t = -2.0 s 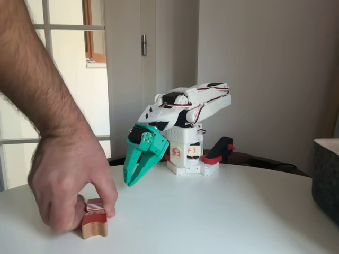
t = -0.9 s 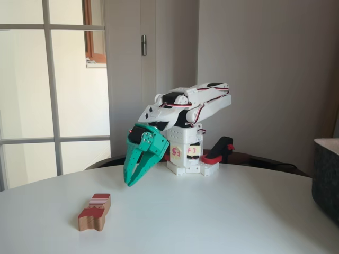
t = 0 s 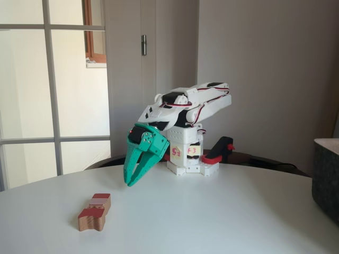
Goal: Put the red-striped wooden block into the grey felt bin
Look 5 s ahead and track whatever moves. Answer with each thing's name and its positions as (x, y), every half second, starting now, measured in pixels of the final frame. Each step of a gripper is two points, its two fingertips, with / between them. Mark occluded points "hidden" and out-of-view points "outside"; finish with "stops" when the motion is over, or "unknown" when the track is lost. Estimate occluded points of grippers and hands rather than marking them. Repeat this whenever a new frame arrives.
green gripper: (126, 183)/(129, 186) (126, 183)/(129, 186) (113, 159)/(117, 163) (109, 156)/(119, 157) (109, 165)/(131, 162) (109, 175)/(142, 168) (88, 194)/(127, 185) (68, 202)/(111, 194) (62, 201)/(107, 196) (73, 206)/(118, 199) (83, 212)/(124, 204)

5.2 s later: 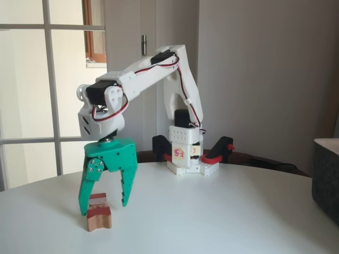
red-striped wooden block: (99, 212) (97, 212) (96, 213) (80, 199) (102, 149) (238, 118) (335, 102) hidden hidden hidden hidden
green gripper: (84, 215)/(124, 206) (84, 217)/(115, 209) (83, 220)/(107, 211) (64, 204)/(91, 195) (84, 155)/(116, 148) (232, 123)/(247, 118) (338, 108)/(338, 103) outside outside (240, 91)/(249, 94) (141, 96)/(153, 102)

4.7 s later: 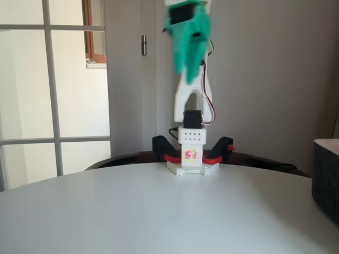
green gripper: (179, 73)/(189, 84) (115, 111)/(129, 114) (122, 140)/(131, 142) (127, 160)/(133, 163) (133, 174)/(138, 177) (137, 183)/(140, 185) stops

